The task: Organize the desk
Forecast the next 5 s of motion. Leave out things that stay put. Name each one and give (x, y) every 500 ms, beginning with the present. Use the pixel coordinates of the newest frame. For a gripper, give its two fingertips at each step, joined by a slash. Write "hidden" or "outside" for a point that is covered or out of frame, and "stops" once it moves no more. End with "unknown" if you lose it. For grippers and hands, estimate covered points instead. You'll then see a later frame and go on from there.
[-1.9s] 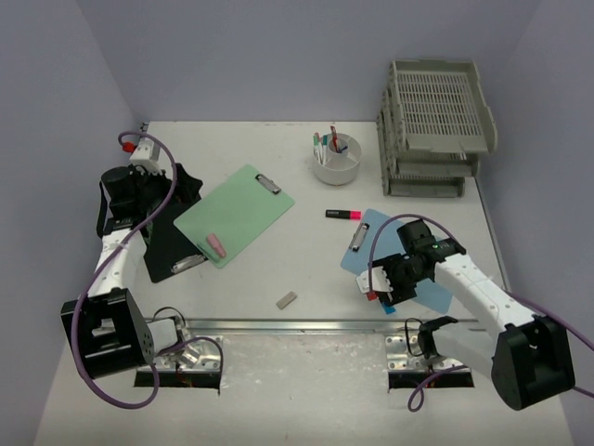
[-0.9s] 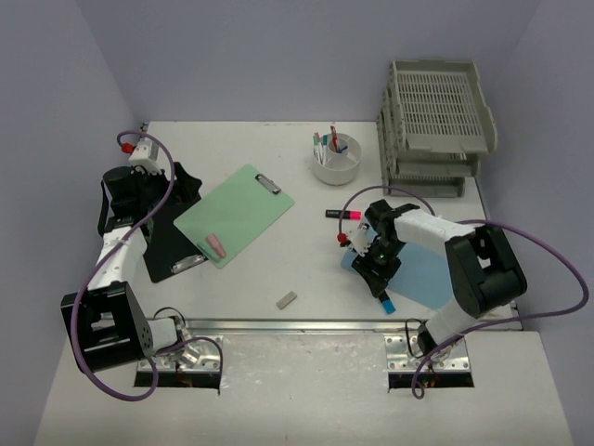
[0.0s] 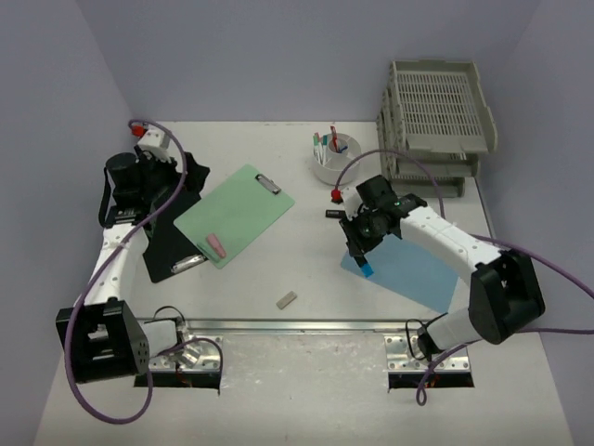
blue-capped black highlighter: (361, 260) (329, 242) (327, 249) (326, 255) (328, 261) hidden hidden (344, 157) hidden hidden hidden
robot's left gripper: (181, 162)/(210, 170) (303, 230)/(300, 256) (323, 263)/(315, 274) (331, 260)/(322, 269) (334, 267)/(331, 269) (340, 267)/(338, 270) (357, 156)/(358, 159) (356, 153)/(357, 156) (349, 152)/(349, 156) (341, 156)/(343, 167) (341, 189)/(341, 196)
robot's right gripper: (352, 254)/(356, 250) (323, 232)/(327, 232) (318, 240)/(321, 243) (320, 248)/(324, 251) (321, 250)/(324, 253) (333, 174)/(350, 178) (378, 183)/(398, 184) (374, 210)/(388, 197) (373, 216)/(388, 203) (375, 215)/(391, 204) (375, 216)/(390, 210)

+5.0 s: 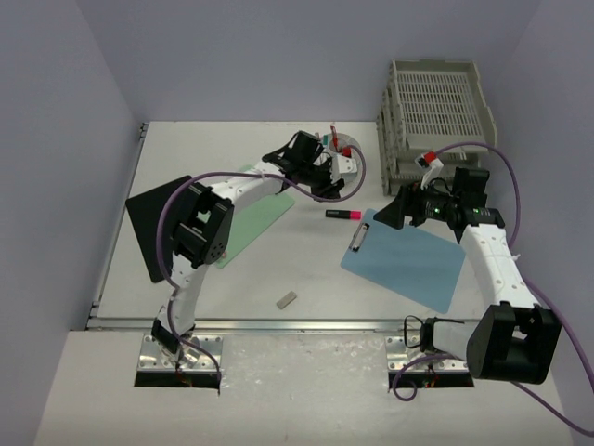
pink-capped black highlighter: (343, 215) (343, 215) (336, 228) (335, 205) (333, 195) (337, 177) (345, 151) (342, 155) (339, 158) (336, 164) hidden
robot's left gripper: (341, 189)/(341, 196) (339, 211)/(339, 219) (331, 225)/(332, 229) (331, 198)/(333, 203) (328, 201)/(330, 205) (311, 183)/(326, 202) (249, 151)/(274, 164) (241, 166)/(267, 177) (238, 168)/(265, 179) (235, 168)/(262, 179) (231, 171)/(257, 181)
robot's right gripper: (375, 216)/(390, 210) (375, 214)/(390, 211) (376, 210)/(389, 209) (354, 193)/(366, 200) (340, 183)/(345, 188) (343, 172)/(344, 173) (353, 135)/(355, 135) (350, 139)/(352, 139) (340, 144)/(342, 144) (333, 154)/(337, 154) (319, 156)/(333, 155)

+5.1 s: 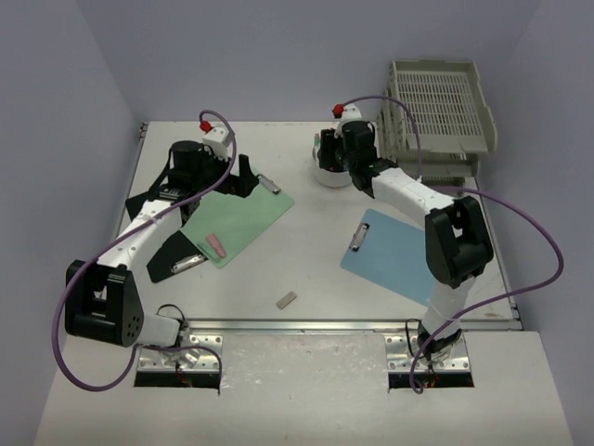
blue-capped black highlighter: hidden (346, 166) (346, 166) hidden hidden (327, 166) stops
pink-capped black highlighter: hidden (341, 167) (340, 167) (336, 167) (327, 164) (322, 161) stops
small translucent green marker: (208, 252) (208, 252) (208, 252) (208, 252) (208, 252) (208, 252) (208, 252) (208, 252) (208, 252) hidden (226, 216)
robot's left gripper: (231, 170)/(257, 181) (229, 168)/(256, 179) (229, 169)/(256, 179) (228, 169)/(254, 180) (227, 171)/(253, 181) (225, 172)/(251, 182) (213, 194)/(239, 204) (203, 234)/(211, 256) (211, 243)/(209, 257) (213, 255)/(212, 257) (223, 225)/(223, 227)
robot's right gripper: (319, 153)/(334, 151) (357, 140)/(357, 140) (358, 152)/(358, 152) (351, 159)/(351, 159) (340, 168)/(341, 168) (336, 153)/(339, 153) (340, 165)/(353, 161) (332, 199)/(353, 184) (330, 206)/(350, 191) (328, 208)/(343, 194) (316, 192)/(325, 181)

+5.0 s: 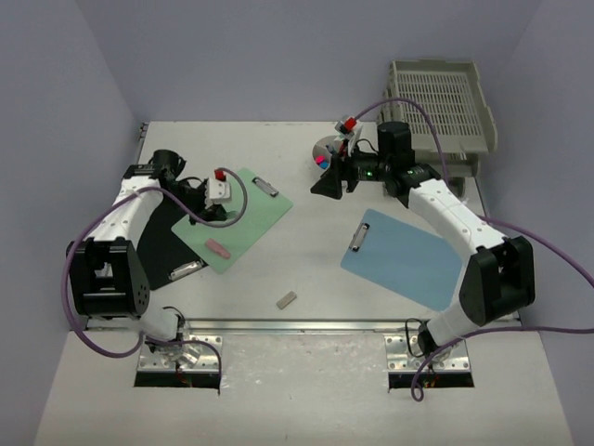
small translucent green marker: (226, 216) (245, 216) (245, 216) (244, 216) (281, 194) (349, 169) (346, 167) (343, 152) (340, 155) hidden hidden
robot's left gripper: (228, 216)/(228, 217) (246, 213)/(246, 214) (247, 214)/(247, 215) (247, 212)/(247, 216) (231, 187)/(241, 214) (204, 161)/(232, 177) (205, 180)/(229, 200) (211, 188)/(229, 213) (214, 204)/(223, 232) (219, 234)/(211, 258) (229, 248)/(223, 258)
robot's right gripper: (311, 190)/(319, 179) (275, 201)/(280, 188) (255, 214)/(258, 202) (250, 213)/(250, 213) (299, 186)/(300, 185) (350, 167)/(351, 166) (347, 158)/(348, 158) (344, 148)/(346, 147) (339, 156)/(341, 155) (327, 161)/(347, 155) (328, 149)/(347, 141)

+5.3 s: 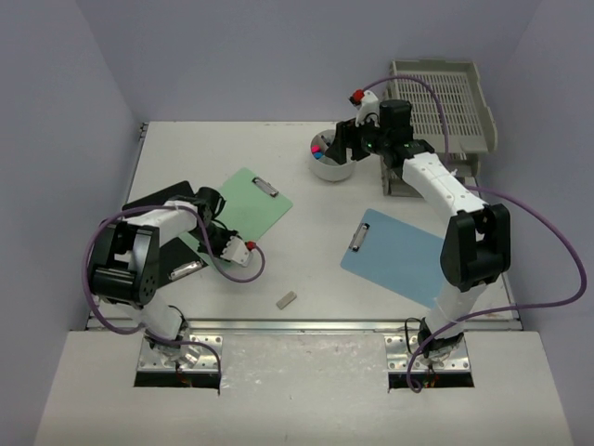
small translucent pink marker: hidden (257, 196) (252, 227) (251, 262) (257, 268) (261, 269) (269, 243) (295, 191) (332, 147) (339, 146) (337, 149)
robot's left gripper: (227, 251)/(225, 255) (259, 179)/(259, 185) (262, 243)/(260, 248) (257, 270)/(253, 273) (263, 276)/(259, 279) (267, 276)/(263, 279) (278, 269)/(254, 287) (293, 249)/(276, 280) (270, 198)/(282, 217) (268, 200)/(281, 216) (263, 203)/(279, 217)
robot's right gripper: (327, 152)/(344, 145) (318, 155)/(329, 150) (309, 173)/(314, 176) (274, 229)/(283, 233) (256, 253)/(266, 254) (254, 265)/(261, 266) (255, 267)/(256, 267) (302, 171)/(302, 171) (332, 145)/(332, 145) stops

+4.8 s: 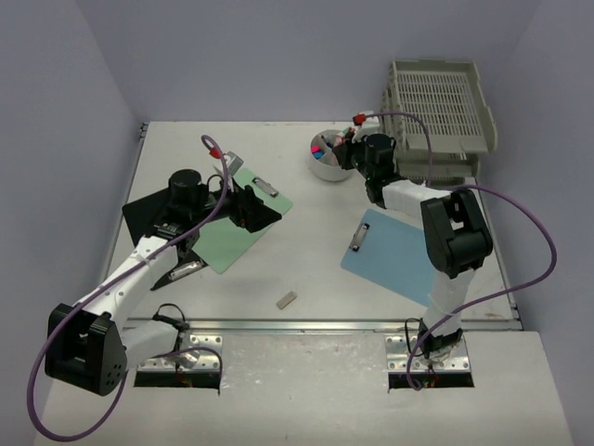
small translucent pink marker: (337, 149) hidden (329, 164) (329, 164) (329, 164) (329, 164) (329, 164) (329, 164) hidden hidden hidden
gray rectangular eraser: (287, 300) (287, 300) (287, 300) (287, 300) (293, 291) (319, 256) hidden hidden hidden hidden hidden
robot's left gripper: (265, 202)/(280, 216) (264, 211)/(279, 225) (296, 278)/(303, 298) (292, 289)/(298, 303) (293, 293)/(294, 296) (342, 211)/(343, 215) (353, 125)/(356, 128) (357, 131)/(359, 134) (358, 137)/(360, 139) (359, 141)/(361, 143) (357, 135)/(362, 143)
robot's right gripper: (335, 148)/(336, 148) (326, 149)/(341, 146) (335, 151)/(354, 144) (356, 191)/(376, 187) (358, 192)/(377, 189) (377, 163)/(397, 162) (412, 149)/(431, 154) (410, 153)/(428, 158) (413, 157)/(430, 163) (413, 162)/(429, 168) (411, 169)/(427, 175)

